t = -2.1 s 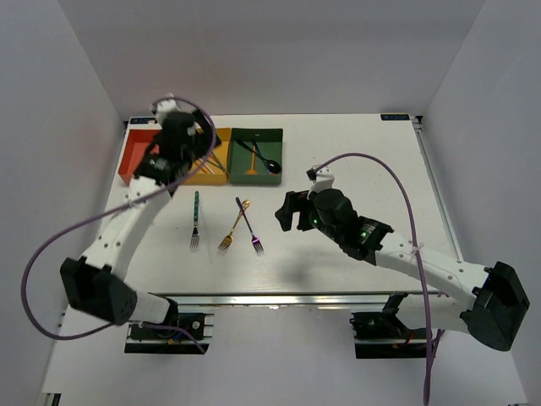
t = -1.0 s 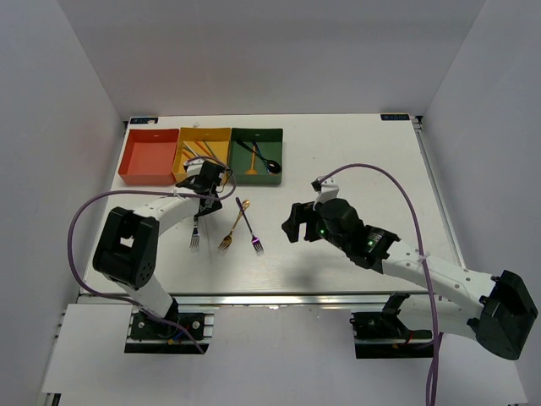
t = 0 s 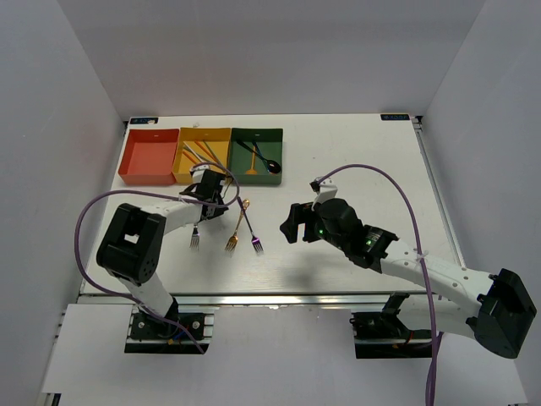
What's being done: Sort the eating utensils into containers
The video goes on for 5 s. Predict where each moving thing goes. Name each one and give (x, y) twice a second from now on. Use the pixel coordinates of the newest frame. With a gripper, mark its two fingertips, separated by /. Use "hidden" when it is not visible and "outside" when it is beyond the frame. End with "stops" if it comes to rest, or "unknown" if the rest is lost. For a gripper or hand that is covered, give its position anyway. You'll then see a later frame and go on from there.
white chopstick: (212, 222) (214, 195) (209, 165) (210, 150) (205, 156) stops
purple fork: (250, 227) (250, 227) (250, 227) (250, 227) (250, 227) (250, 227) (253, 228) (255, 228) (250, 225) (217, 197) (146, 138)
robot's left gripper: (218, 211)/(218, 211) (214, 191)/(214, 191) (188, 131)/(188, 131) (187, 134)/(200, 126) (168, 124)/(191, 106) (160, 185)/(187, 173) (167, 197)/(193, 186) (216, 214)/(231, 205) (240, 207)/(243, 205) (219, 172)/(219, 172) (123, 108)/(123, 108)
robot's right gripper: (281, 227)/(304, 221) (281, 227)/(304, 221) (282, 226)/(305, 220) (285, 223)/(309, 217) (263, 224)/(286, 216) (248, 226)/(259, 220) (248, 221)/(248, 221) (252, 220)/(252, 220) (244, 220)/(244, 220) (250, 212)/(270, 204) (286, 210)/(309, 205)

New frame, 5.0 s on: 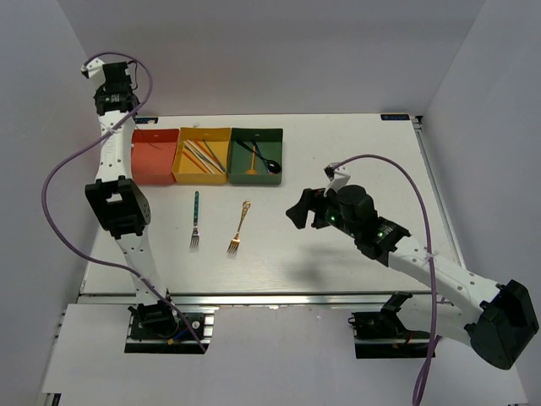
purple fork: (139, 133) (152, 151) (153, 159) (153, 159) (153, 159) (153, 159) (153, 159) (153, 159) (153, 159) (149, 159) (144, 159)
green-handled silver fork: (195, 221) (195, 221) (195, 221) (195, 221) (195, 221) (195, 220) (200, 216) (188, 194) (152, 143) (151, 149) (155, 157)
robot's left gripper: (120, 110)/(120, 110) (130, 131)/(135, 127) (132, 133)/(153, 118) (194, 202)/(218, 195) (192, 227)/(211, 221) (187, 226)/(204, 218) (200, 218)/(202, 217) (190, 182)/(192, 181) (141, 133)/(143, 132) (133, 147)/(151, 130) (215, 162)/(242, 156)
robot's right gripper: (287, 211)/(309, 206) (286, 213)/(307, 207) (285, 215)/(306, 209) (287, 217)/(309, 211) (289, 222)/(309, 215) (286, 226)/(307, 219) (285, 225)/(305, 219) (284, 223)/(305, 217) (285, 222)/(305, 215) (285, 222)/(305, 215) (291, 221)/(312, 214)

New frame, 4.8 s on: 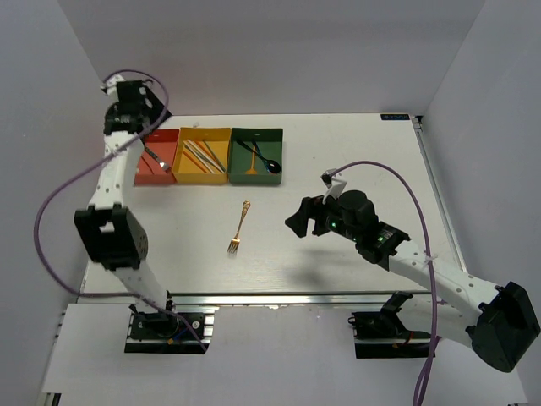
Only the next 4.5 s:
gold fork: (238, 228) (238, 228) (238, 228) (241, 228) (212, 201) (161, 158) (144, 144) (153, 154) stops
robot's left gripper: (143, 135)/(165, 117) (228, 214)/(254, 217) (233, 227)/(248, 229) (239, 230)/(244, 230) (232, 230)/(232, 230) (154, 153)/(154, 153) (135, 141)/(135, 141) (135, 149)/(149, 135) (125, 155)/(150, 136) (138, 209)/(165, 195)
robot's right gripper: (286, 221)/(307, 214) (299, 217)/(321, 210) (299, 222)/(321, 215) (299, 223)/(320, 216) (300, 222)/(322, 214) (299, 223)/(321, 215) (297, 222)/(319, 213) (297, 220)/(318, 212) (313, 199)/(339, 195) (345, 198)/(376, 197)

